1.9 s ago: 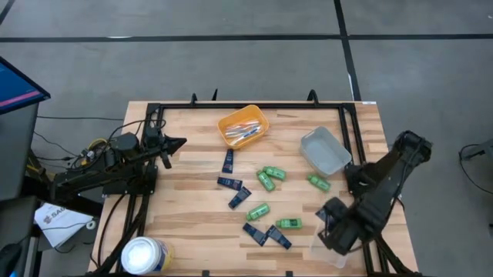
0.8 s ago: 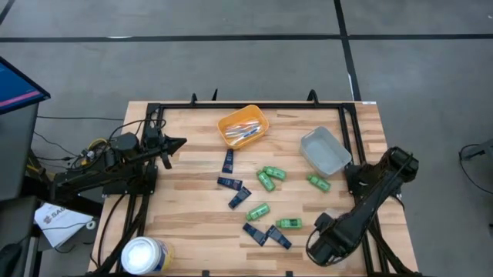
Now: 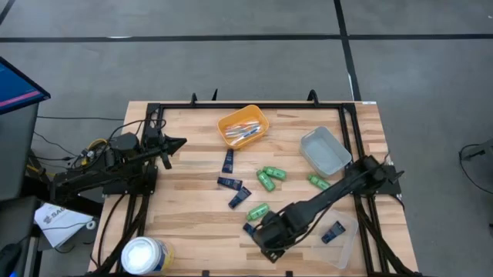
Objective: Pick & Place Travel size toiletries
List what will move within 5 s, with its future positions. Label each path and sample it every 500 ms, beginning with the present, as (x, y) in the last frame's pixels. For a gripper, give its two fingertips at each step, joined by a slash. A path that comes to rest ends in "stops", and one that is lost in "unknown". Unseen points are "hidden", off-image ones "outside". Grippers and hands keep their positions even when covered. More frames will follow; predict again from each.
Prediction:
robot's right gripper: (278, 251)/(287, 240) (277, 250)/(284, 238) (277, 248)/(281, 241) (278, 249)/(281, 245) (320, 240)/(323, 236) (330, 251)/(334, 248) (334, 258)/(338, 254) (335, 260)/(339, 255) (325, 259)/(334, 250) (267, 231)/(276, 223) (250, 233)/(257, 224)

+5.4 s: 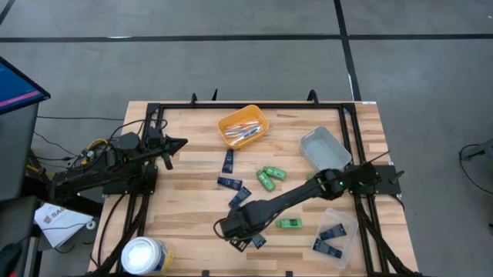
dark blue toiletry tube: (255, 235) (256, 235) (261, 234) (269, 233) hidden hidden hidden hidden (343, 235) stops
robot's right gripper: (246, 234)/(253, 224) (246, 235)/(253, 225) (251, 232)/(254, 227) (271, 230)/(274, 224) (310, 232)/(316, 227) (337, 228)/(344, 227) (341, 230)/(348, 230) (337, 230)/(350, 229) (273, 199)/(284, 190) (234, 197)/(232, 183) (233, 207)/(228, 195)

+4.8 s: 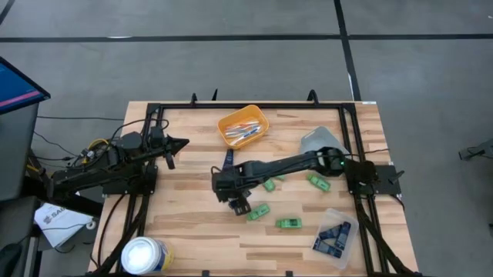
dark blue toiletry tube: (240, 198) hidden (240, 198) (245, 198) (253, 199) hidden hidden hidden (342, 244) (344, 237) (346, 229)
robot's right gripper: (233, 203)/(229, 190) (234, 206)/(229, 195) (235, 207)/(231, 197) (234, 204)/(233, 199) (235, 201)/(235, 195) (263, 217)/(265, 210) (279, 248)/(282, 240) (305, 252)/(309, 245) (328, 233)/(335, 232) (334, 224)/(341, 221) (335, 225)/(340, 220)

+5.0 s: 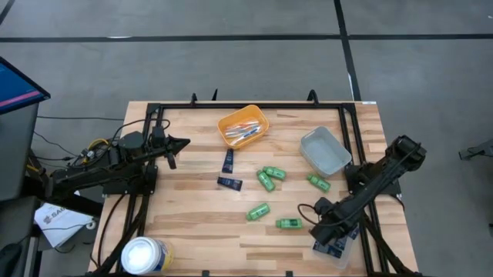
dark blue toiletry tube: (346, 229) (344, 229) (340, 226) (337, 223) (337, 223) (337, 223) (337, 223) (337, 223) (337, 223) hidden hidden
dark blue toiletry tube: (230, 183) (230, 183) (230, 183) (230, 183) (230, 183) (230, 183) (230, 183) (236, 184) (263, 196) hidden hidden
robot's right gripper: (335, 225)/(340, 220) (331, 229)/(337, 222) (322, 230)/(328, 221) (268, 195)/(273, 185) (229, 182)/(233, 169) (222, 187)/(226, 174) (226, 185)/(228, 178) (227, 182)/(228, 179) (258, 197)/(259, 194) (318, 220)/(321, 218) (330, 237)/(333, 236)

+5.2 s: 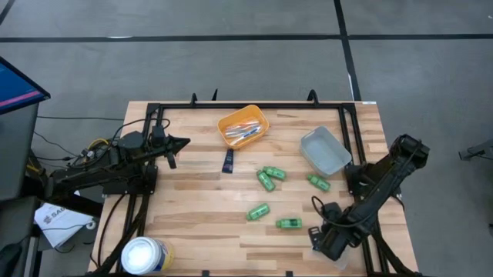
robot's right gripper: (329, 236)/(333, 235) (325, 241)/(328, 241) (325, 242)/(331, 242) (303, 234)/(316, 230) (260, 180)/(273, 178) (231, 162)/(243, 161) (220, 161)/(231, 160) (226, 164)/(236, 162) (225, 165)/(233, 163) (220, 158)/(234, 158) (224, 165)/(237, 164)

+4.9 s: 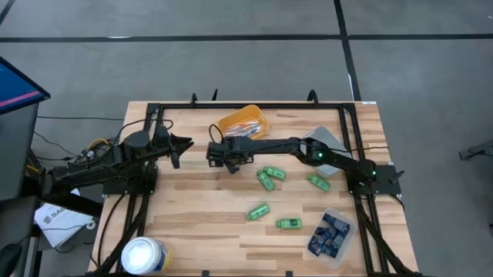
robot's right gripper: (223, 164)/(236, 163) (231, 175)/(243, 170) (235, 176)/(241, 173) (239, 182)/(244, 179) (248, 192)/(252, 189) (265, 223)/(270, 221) (294, 265)/(300, 264) outside (345, 245)/(351, 245) (345, 249)/(351, 249) (338, 247)/(348, 248)

